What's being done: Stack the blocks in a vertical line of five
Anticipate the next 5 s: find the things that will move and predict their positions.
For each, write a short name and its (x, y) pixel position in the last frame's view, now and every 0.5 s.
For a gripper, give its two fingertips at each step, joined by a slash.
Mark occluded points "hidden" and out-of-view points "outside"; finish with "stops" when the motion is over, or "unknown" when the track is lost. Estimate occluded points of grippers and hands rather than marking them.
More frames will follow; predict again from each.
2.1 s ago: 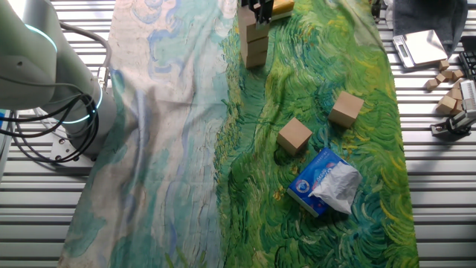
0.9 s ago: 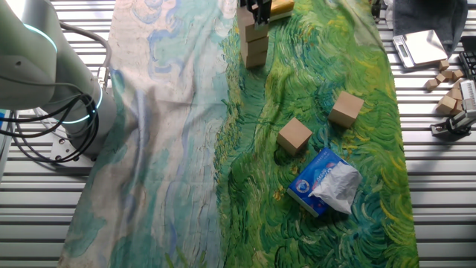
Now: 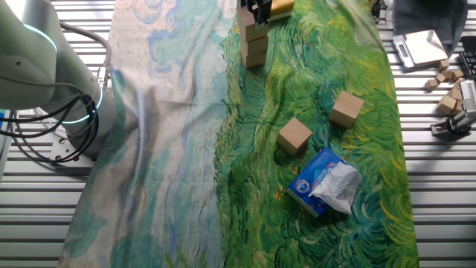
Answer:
gripper: (245, 10)/(257, 27) (245, 11)/(257, 27) (245, 11)/(258, 27) (242, 9)/(258, 30) (241, 8)/(258, 29) outside/(260, 27) outside/(273, 26) (271, 22)/(294, 47) (279, 46)/(301, 67) (283, 64)/(301, 85) (280, 65)/(300, 85)

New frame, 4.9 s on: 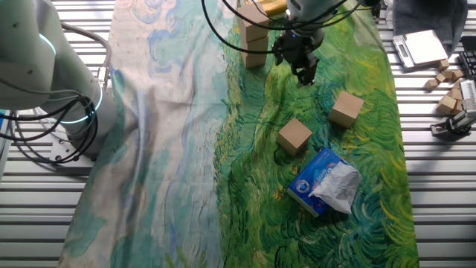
gripper: (280, 65)/(299, 85) (280, 65)/(300, 84) (279, 66)/(301, 84) (279, 67)/(302, 83) (288, 69)/(312, 86) (315, 79)/(341, 96) (326, 90)/(353, 106) (331, 94)/(359, 110) (333, 99)/(360, 113) (334, 101)/(362, 115) (334, 102)/(360, 118)

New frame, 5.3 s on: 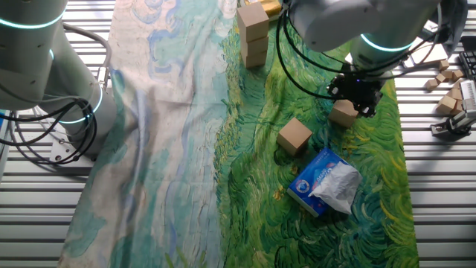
wooden cube block: (346, 109) (347, 109) (341, 97) (324, 82) (301, 71) (279, 60) (270, 55) (270, 56) (268, 48) (263, 32) (258, 15)
gripper: (336, 102)/(356, 116) (337, 101)/(356, 115) (336, 88)/(355, 106) (311, 63)/(327, 83) (286, 48)/(296, 70) (268, 43)/(275, 65) (269, 43)/(276, 65) (269, 44)/(277, 65) (268, 43)/(279, 64) (262, 28)/(273, 49) (254, 5)/(265, 27)

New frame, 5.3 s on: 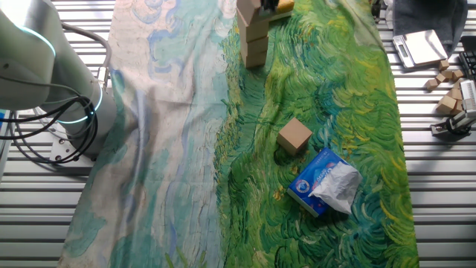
gripper: outside/(262, 14) outside/(258, 5) outside/(260, 7) outside/(258, 11) stops

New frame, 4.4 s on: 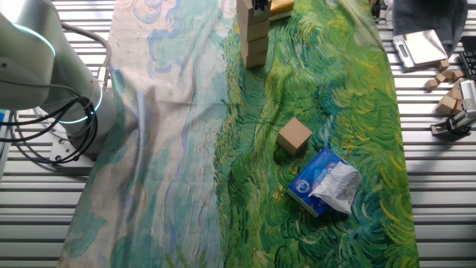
gripper: outside/(257, 13) outside/(257, 13) outside/(259, 15) outside/(259, 12) outside/(264, 3) outside/(282, 12) (282, 16)/(292, 27) (298, 49)/(298, 49) (300, 59)/(300, 59) (302, 56)/(302, 56) (302, 55)/(302, 55)

